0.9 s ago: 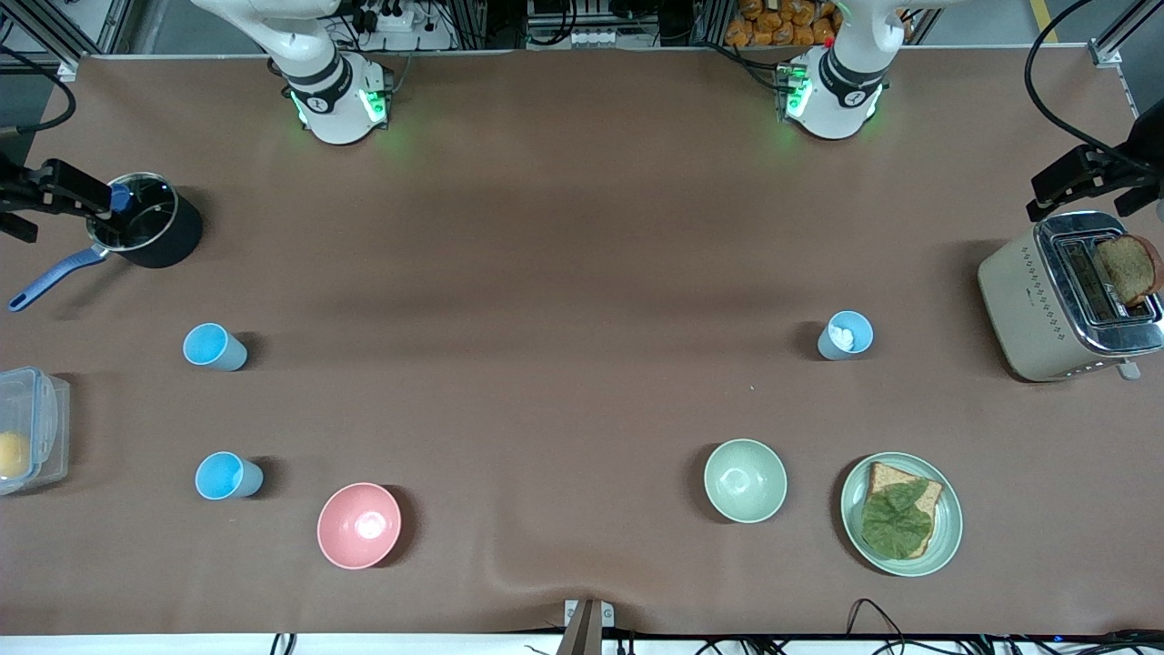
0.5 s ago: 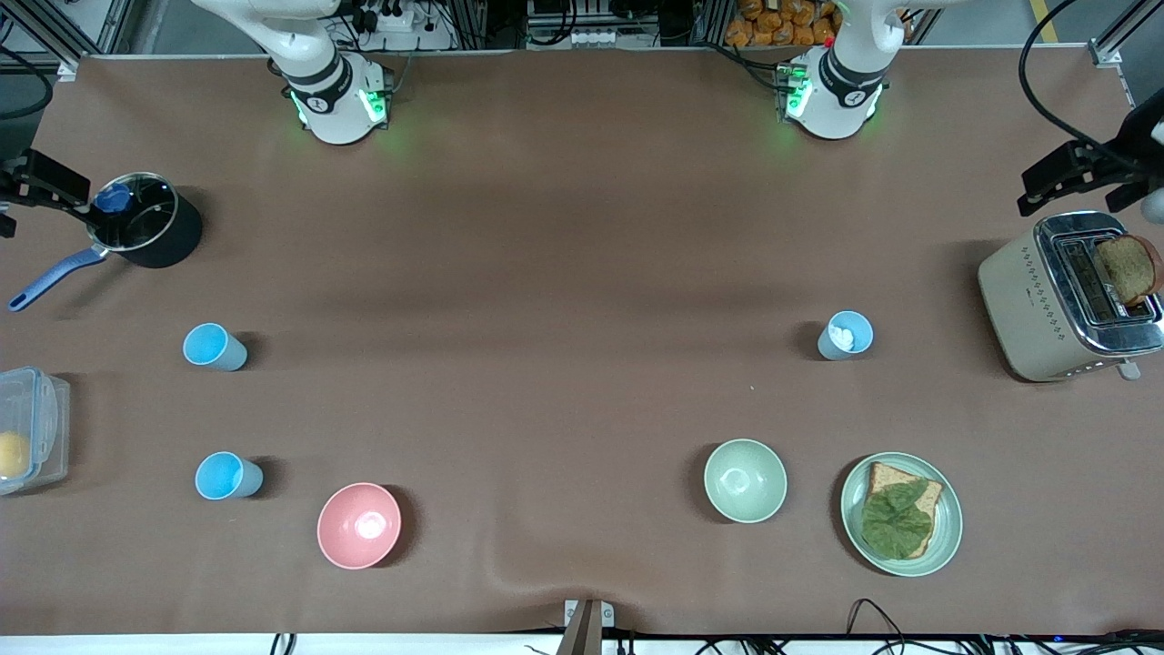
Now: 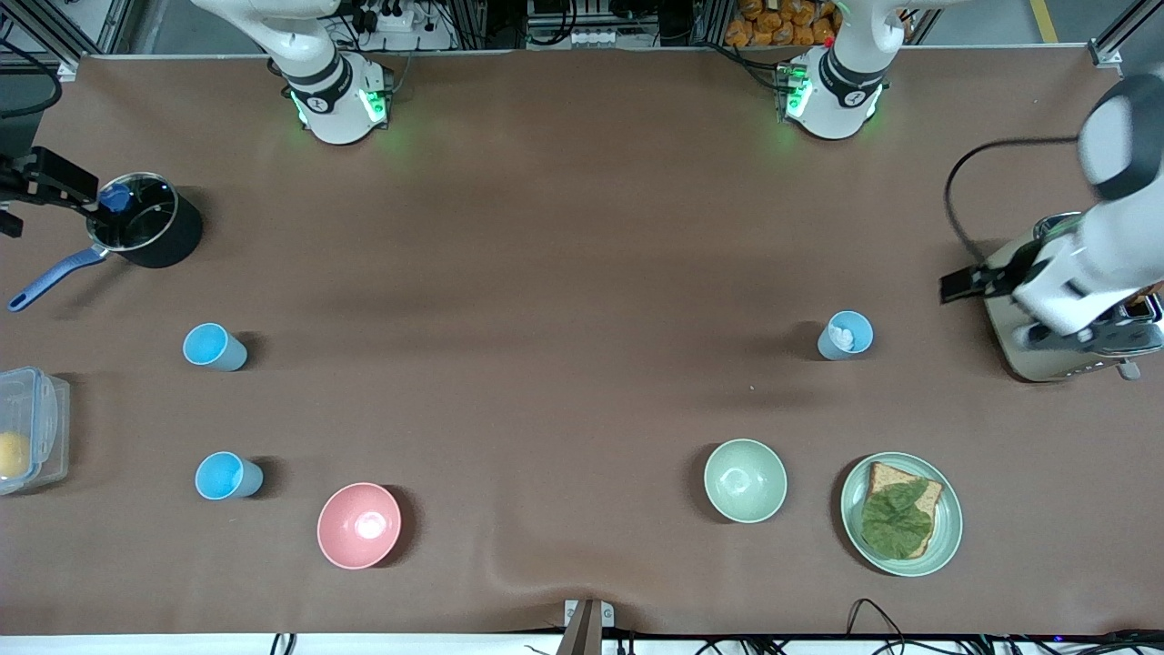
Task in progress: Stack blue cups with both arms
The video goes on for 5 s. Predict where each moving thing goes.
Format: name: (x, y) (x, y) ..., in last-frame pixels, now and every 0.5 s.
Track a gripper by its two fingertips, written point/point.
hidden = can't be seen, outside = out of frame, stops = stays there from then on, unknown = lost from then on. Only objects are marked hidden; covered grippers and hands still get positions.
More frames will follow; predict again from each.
blue cup with white contents: (846, 337) (846, 337) (846, 337) (846, 337) (804, 335) (719, 321) (607, 297) (562, 288) stops
empty blue cup: (215, 348) (215, 348) (215, 348) (215, 348) (217, 348) (220, 348) (223, 349) (259, 350) (316, 351) (374, 353) (453, 338)
robot's left gripper: (938, 304)/(1003, 303) (883, 326)/(937, 326) (860, 342)/(907, 342) (858, 340)/(881, 340) (835, 339)/(836, 339) (720, 318)/(721, 318) (597, 283)/(599, 282) (563, 281)/(564, 280) (560, 300)/(581, 290) (605, 299)/(656, 275) (777, 305)/(842, 289)
robot's right gripper: (28, 230)/(109, 219) (81, 247)/(154, 235) (143, 299)/(199, 292) (188, 338)/(239, 332) (204, 351)/(251, 343) (217, 342)/(257, 334) (234, 338)/(242, 336) (238, 333)/(240, 332) (293, 322)/(295, 321) (371, 333)/(373, 331) (460, 313)/(461, 311)

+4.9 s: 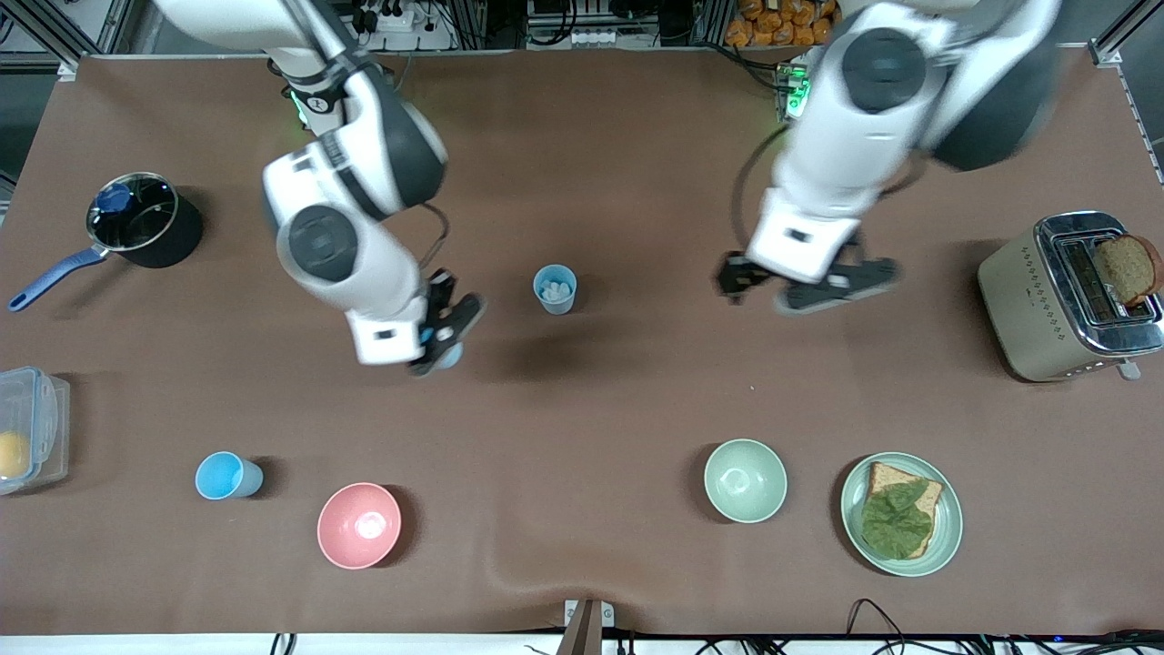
empty blue cup: (438, 346) (490, 316) (540, 287) (544, 282) (550, 277) stops
robot's left gripper: (727, 302)/(789, 284) (864, 304)/(932, 291) (905, 299)/(975, 288) (897, 282)/(966, 271) (887, 279)/(955, 269) (875, 274)/(944, 265) (875, 272)/(944, 264) (874, 272)/(943, 263) (876, 272)/(946, 263) (882, 270)/(952, 263) (912, 266)/(986, 264)
robot's right gripper: (434, 323)/(436, 321) (537, 265)/(539, 264) (549, 271)/(551, 270) (554, 268)/(556, 267) (566, 263)/(568, 262) (570, 259)/(572, 258) (567, 258)/(569, 257) (556, 262)/(581, 253) (506, 277)/(559, 265) (301, 315)/(366, 294) (163, 283)/(236, 273)

